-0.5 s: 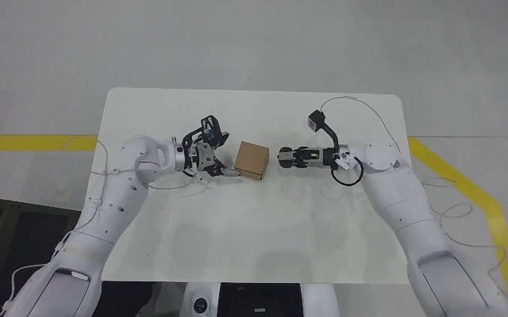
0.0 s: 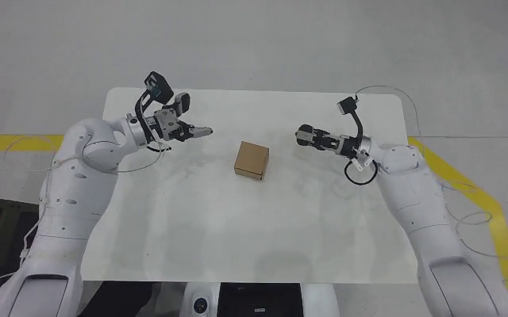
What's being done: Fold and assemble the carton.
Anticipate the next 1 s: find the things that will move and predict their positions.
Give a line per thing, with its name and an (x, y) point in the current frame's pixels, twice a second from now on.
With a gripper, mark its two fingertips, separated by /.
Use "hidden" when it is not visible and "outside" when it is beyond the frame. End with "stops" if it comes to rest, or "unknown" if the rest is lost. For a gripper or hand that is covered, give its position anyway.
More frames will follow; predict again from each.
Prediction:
robot's left gripper: (188, 99)/(211, 133) (158, 74)/(188, 101) (153, 72)/(184, 99)
robot's right gripper: (295, 134)/(296, 134) (340, 104)/(346, 94) (347, 99)/(354, 89)

